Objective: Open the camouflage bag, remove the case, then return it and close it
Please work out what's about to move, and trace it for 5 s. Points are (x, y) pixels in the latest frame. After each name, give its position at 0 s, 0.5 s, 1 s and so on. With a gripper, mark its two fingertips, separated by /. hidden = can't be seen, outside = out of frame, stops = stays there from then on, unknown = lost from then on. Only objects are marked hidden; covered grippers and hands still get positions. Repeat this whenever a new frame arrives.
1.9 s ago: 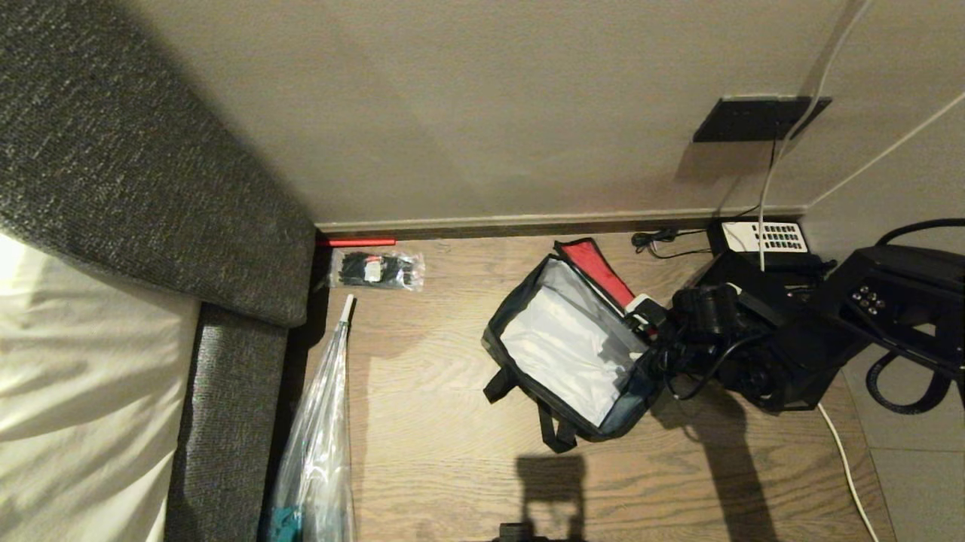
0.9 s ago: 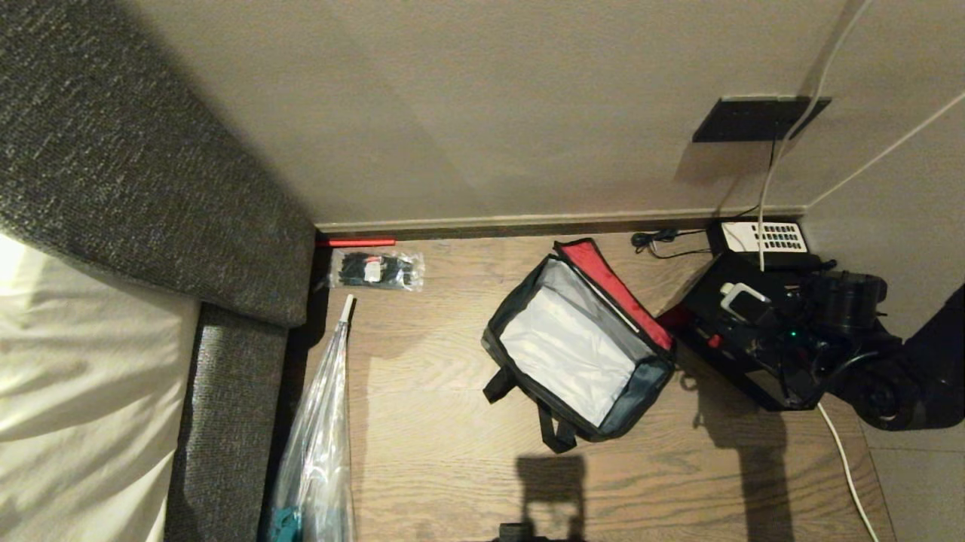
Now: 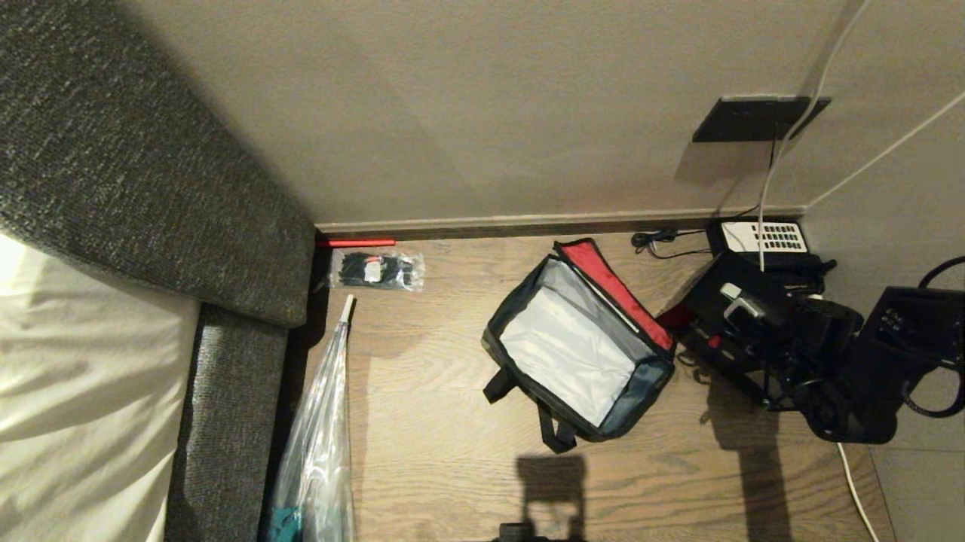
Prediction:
black hard case with handle: (752, 331) (752, 331) (752, 331) (752, 331) (752, 329) (746, 310) (749, 303) (756, 292) (757, 290) (753, 292) (729, 307)
robot's right gripper: (768, 341)/(807, 301) (762, 321)/(805, 285) (763, 326)/(795, 299) (774, 326)/(786, 316) (785, 311)/(790, 308) (806, 279)/(810, 276) (817, 268)/(822, 265) (828, 256)/(834, 252) (829, 252)/(835, 248) (819, 256)/(825, 252) (789, 269)/(792, 267)

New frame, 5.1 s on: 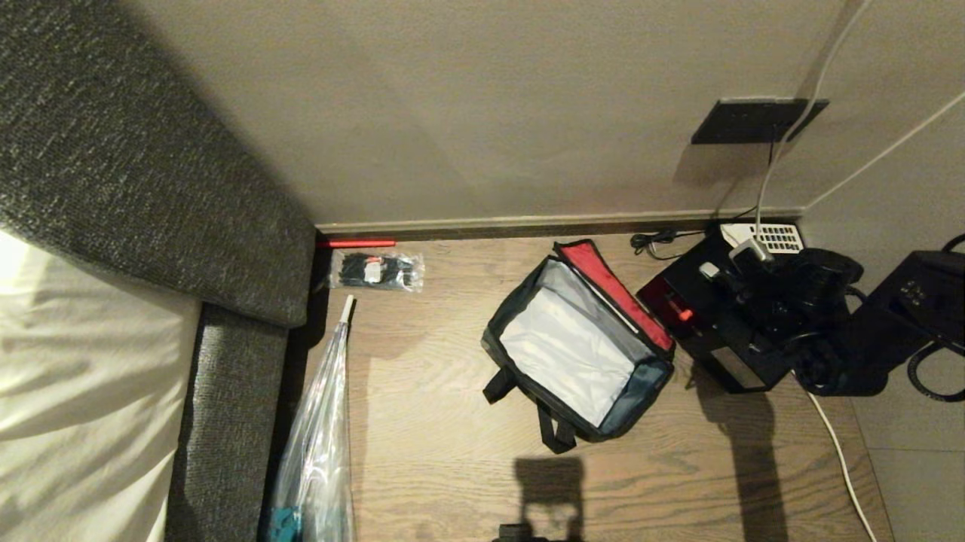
robot's right gripper: (785, 272)/(786, 272) (778, 284)/(779, 283) (771, 297)/(772, 296) (730, 307)/(731, 306) (722, 310)/(723, 309) (714, 317)/(740, 299) (729, 311)/(762, 289) (740, 315)/(773, 291) (755, 316)/(786, 289) (766, 318)/(788, 298) (763, 316)/(771, 308)

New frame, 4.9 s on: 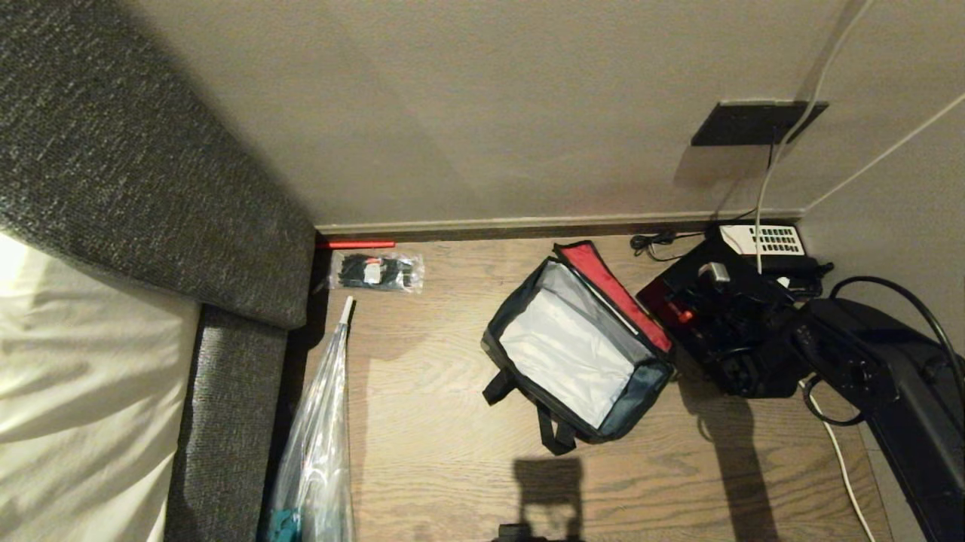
black hard case with handle: (721, 312) (721, 312) (724, 308) (729, 291) (736, 282) (727, 282) (704, 285) (678, 291) (655, 302) (634, 313) (618, 313)
robot's right gripper: (764, 316)/(773, 309) (760, 307)/(767, 302) (772, 282)/(777, 278) (789, 254)/(795, 250) (809, 240)/(816, 235) (803, 234)/(811, 229) (778, 231)/(787, 226) (749, 240)/(757, 236) (720, 252)/(728, 248) (695, 263)/(703, 258) (678, 263)/(685, 258)

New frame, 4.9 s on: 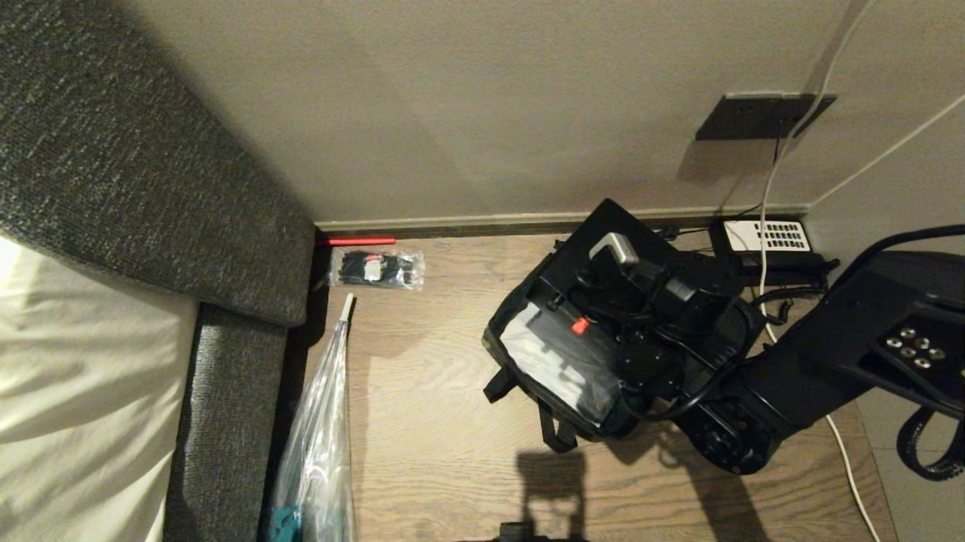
black hard case with handle: (620, 312) (607, 320) (604, 325) (601, 329) (598, 336) (594, 342) (589, 343) (583, 341) (579, 339) stops
robot's right gripper: (679, 262)/(686, 257) (662, 270)/(669, 265) (658, 275)/(665, 271) (653, 280)/(660, 276) (649, 286)/(655, 281) (642, 295)/(648, 291) (635, 296)/(641, 291) (624, 295)/(630, 291) (622, 295)/(627, 290) (614, 292)/(619, 288) (613, 294)/(618, 290)

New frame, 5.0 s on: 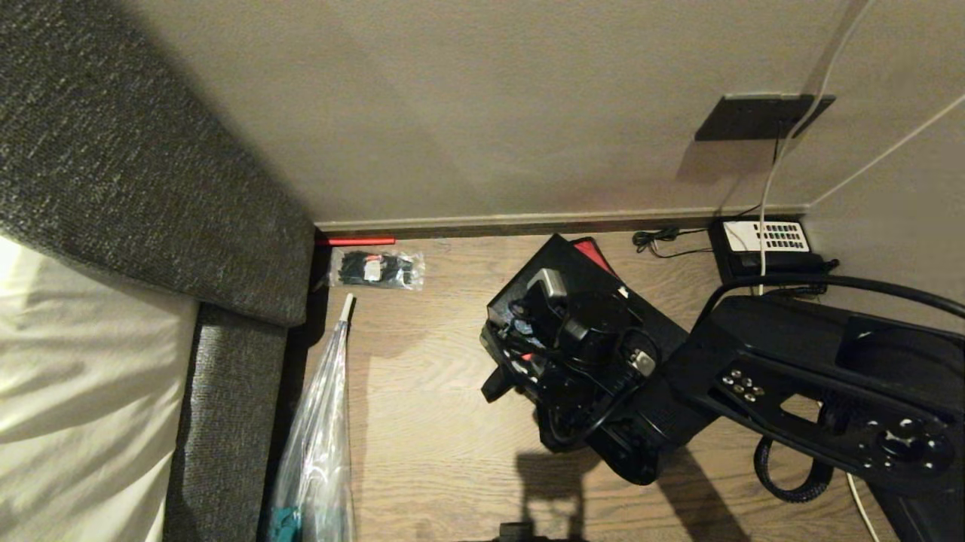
black hard case with handle: (573, 337) (580, 333) (577, 333) (573, 334) (571, 336) (577, 342) (581, 343) (578, 347) (574, 351) (571, 356) (568, 359)
robot's right gripper: (613, 294)/(618, 290) (623, 288)/(629, 283) (617, 279)/(623, 274) (608, 291)/(614, 287) (605, 306)/(610, 302) (617, 312)/(623, 308) (619, 313)/(624, 309) (607, 325)/(612, 322) (598, 337)/(602, 334) (590, 337)/(594, 334) (583, 348)/(594, 338)

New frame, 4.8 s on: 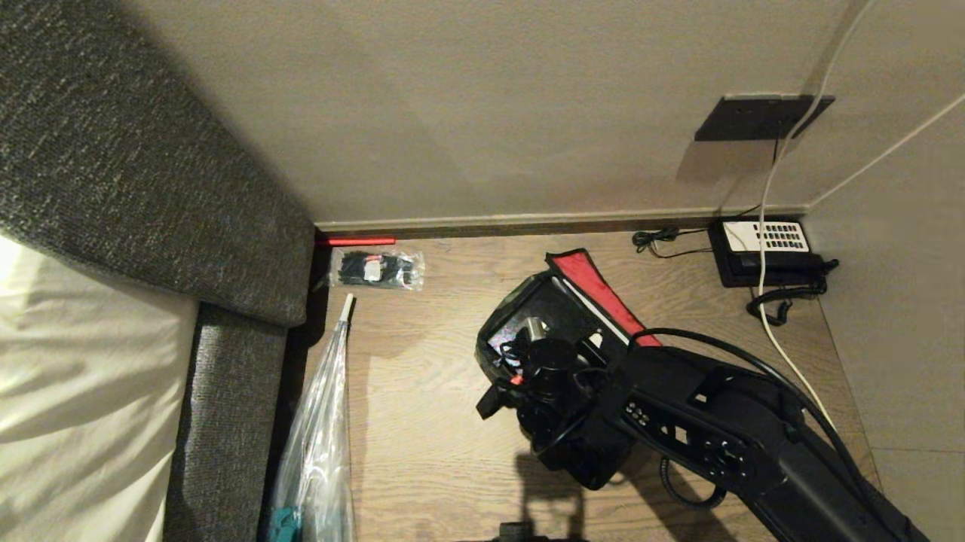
black hard case with handle: (568, 358) (568, 360) (590, 365) (597, 369) stops
camouflage bag with red-lined lid: (571, 358) (571, 361) (590, 364) stops
robot's right gripper: (589, 341)/(593, 338) (581, 354)/(604, 336) (609, 352)/(647, 319) (641, 350)/(676, 324) (751, 326)/(753, 325) outside outside outside outside stops

